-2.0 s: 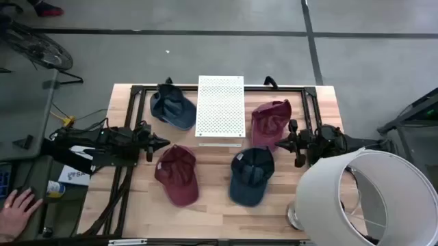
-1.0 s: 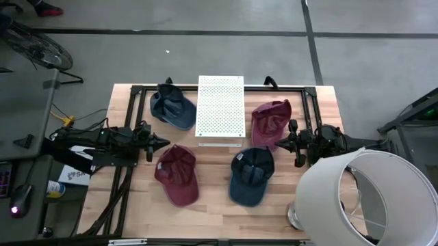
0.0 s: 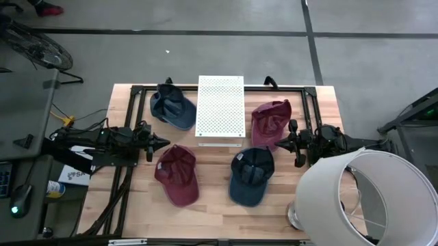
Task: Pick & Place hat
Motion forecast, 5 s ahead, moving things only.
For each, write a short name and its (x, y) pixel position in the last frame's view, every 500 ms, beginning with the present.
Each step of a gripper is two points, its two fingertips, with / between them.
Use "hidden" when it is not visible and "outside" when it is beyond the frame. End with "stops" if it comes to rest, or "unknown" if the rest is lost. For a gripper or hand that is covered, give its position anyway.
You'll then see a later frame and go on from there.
robot's right gripper: (274, 143)/(274, 143) (274, 143)/(274, 143) (274, 143)/(274, 143) (274, 143)/(274, 143) (274, 143)/(274, 143) (274, 143)/(274, 143) (273, 137)/(273, 137) (283, 118)/(283, 118) (274, 117)/(274, 117) (264, 118)/(266, 113) (264, 113)/(266, 106)

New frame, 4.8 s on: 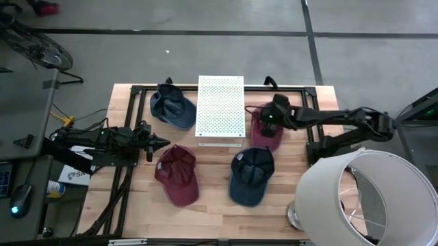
maroon baseball cap: (270, 124) (270, 124) (270, 124) (270, 124) (270, 125) (271, 121) (270, 113) (270, 104) (262, 100) (250, 101) (238, 104)
robot's right gripper: (264, 115)/(266, 107) (264, 111)/(265, 104) (266, 108)/(268, 100) (265, 108)/(267, 102) (267, 104)/(267, 104) (271, 94)/(271, 94) (274, 87)/(274, 87) (279, 78)/(279, 78) (273, 72)/(273, 72) (251, 83)/(251, 83) (238, 88)/(238, 88)

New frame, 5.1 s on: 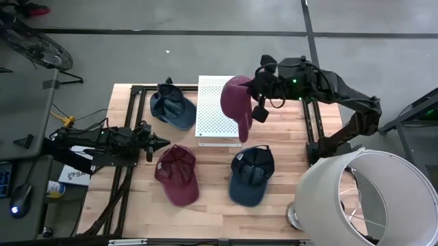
maroon baseball cap: (237, 105) (235, 106) (235, 105) (233, 108) (231, 110) (229, 115) (228, 120) (228, 120) (229, 115) (229, 122) (229, 116)
robot's left gripper: (170, 142)/(170, 143) (170, 142)/(170, 142) (170, 142)/(170, 142) (168, 128)/(168, 129) (167, 113)/(168, 121) (187, 107)/(189, 117) (193, 93)/(195, 102) (196, 95)/(198, 109) (205, 99)/(204, 118) (209, 100)/(208, 119) (215, 100)/(213, 120)
robot's right gripper: (236, 88)/(236, 88) (235, 84)/(235, 84) (235, 84)/(235, 84) (234, 90)/(234, 90) (231, 90)/(231, 90) (224, 98)/(224, 98) (224, 99)/(224, 99) stops

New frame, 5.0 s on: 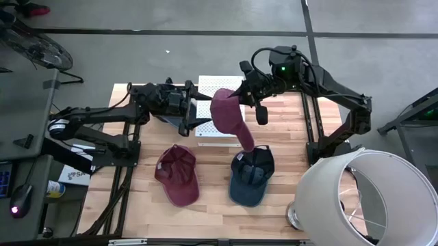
maroon baseball cap: (229, 116) (230, 120) (231, 123) (232, 125) (232, 126) (233, 122) (231, 117) (216, 105) (214, 90) (218, 83) (219, 82)
robot's left gripper: (215, 100)/(213, 120) (217, 105)/(214, 124) (218, 111)/(215, 125) (217, 115)/(215, 124) (216, 121)/(215, 122) (215, 121)/(215, 122) (216, 117)/(215, 119) (205, 95)/(205, 96) (201, 74)/(202, 75) (209, 69)/(209, 68) (213, 62)/(214, 62)
robot's right gripper: (224, 102)/(224, 102) (224, 103)/(224, 103) (224, 103)/(224, 103) (224, 103)/(224, 103) (224, 103)/(224, 103) (223, 99)/(223, 98) (225, 97)/(225, 89) (243, 88)/(245, 79) (249, 80)/(254, 72) (257, 78)/(263, 70) (258, 79)/(264, 72)

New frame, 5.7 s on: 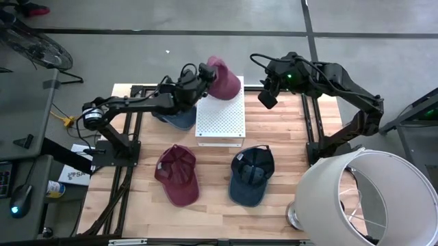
maroon baseball cap: (221, 80) (222, 85) (223, 89) (222, 89) (222, 88) (223, 87) (224, 87) (224, 88) stops
robot's left gripper: (215, 68)/(215, 67) (215, 74)/(215, 73) (210, 74)/(210, 73) (209, 74)/(210, 73) (213, 76)/(214, 75) (213, 76)/(213, 75) (216, 79)/(218, 76) (216, 77)/(221, 73) (213, 78)/(221, 76) (210, 77)/(218, 76) (213, 79)/(220, 78)

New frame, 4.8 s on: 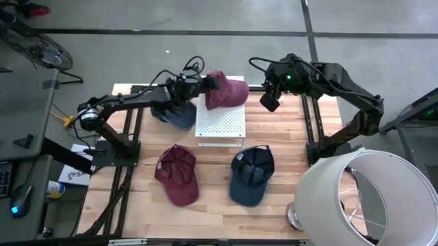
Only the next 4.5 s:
robot's left gripper: (212, 77)/(219, 76) (214, 80)/(221, 78) (215, 79)/(216, 79) (211, 76)/(211, 76) (206, 74)/(207, 74) (207, 74)/(208, 74) (210, 76)/(211, 75) (210, 76)/(213, 76) (206, 83)/(214, 82) (197, 83)/(205, 82)

